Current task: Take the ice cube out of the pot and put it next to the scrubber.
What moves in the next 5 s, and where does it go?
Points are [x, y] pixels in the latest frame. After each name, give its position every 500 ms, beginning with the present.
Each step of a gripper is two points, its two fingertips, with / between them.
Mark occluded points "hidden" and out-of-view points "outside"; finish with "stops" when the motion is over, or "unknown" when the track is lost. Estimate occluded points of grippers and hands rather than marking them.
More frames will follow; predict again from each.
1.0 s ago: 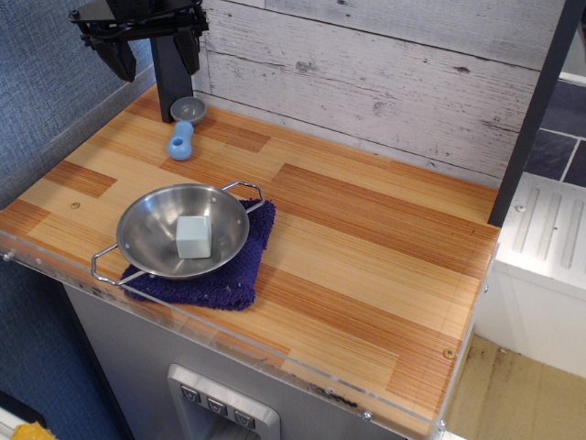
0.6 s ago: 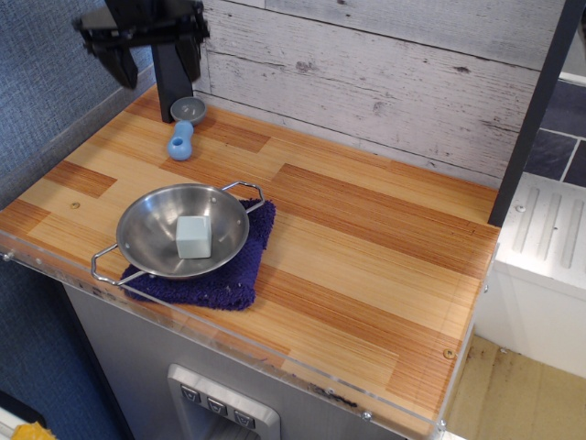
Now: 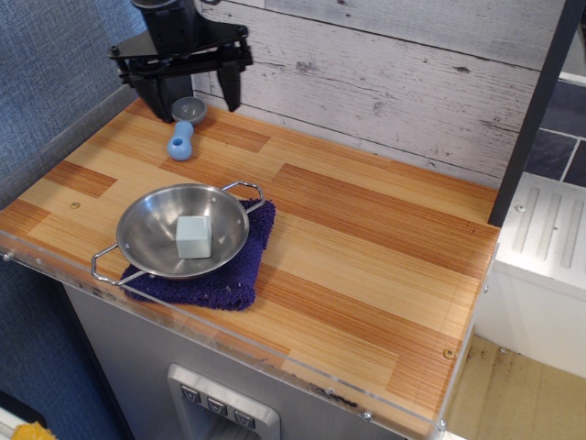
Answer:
pale blue ice cube: [194, 236] [194, 236] [194, 236] [178, 239] [178, 237] [182, 181] [187, 124] [206, 115] [234, 137] stops
black robot gripper: [166, 119]/[233, 111] [157, 181]/[232, 173] [138, 236]/[215, 229] [151, 260]/[202, 255] [157, 262]/[202, 258] [162, 205]/[207, 201] [168, 148]/[212, 143] [188, 137]/[228, 133] [217, 157]/[254, 155] [214, 163]/[260, 160] [206, 167]/[264, 164]

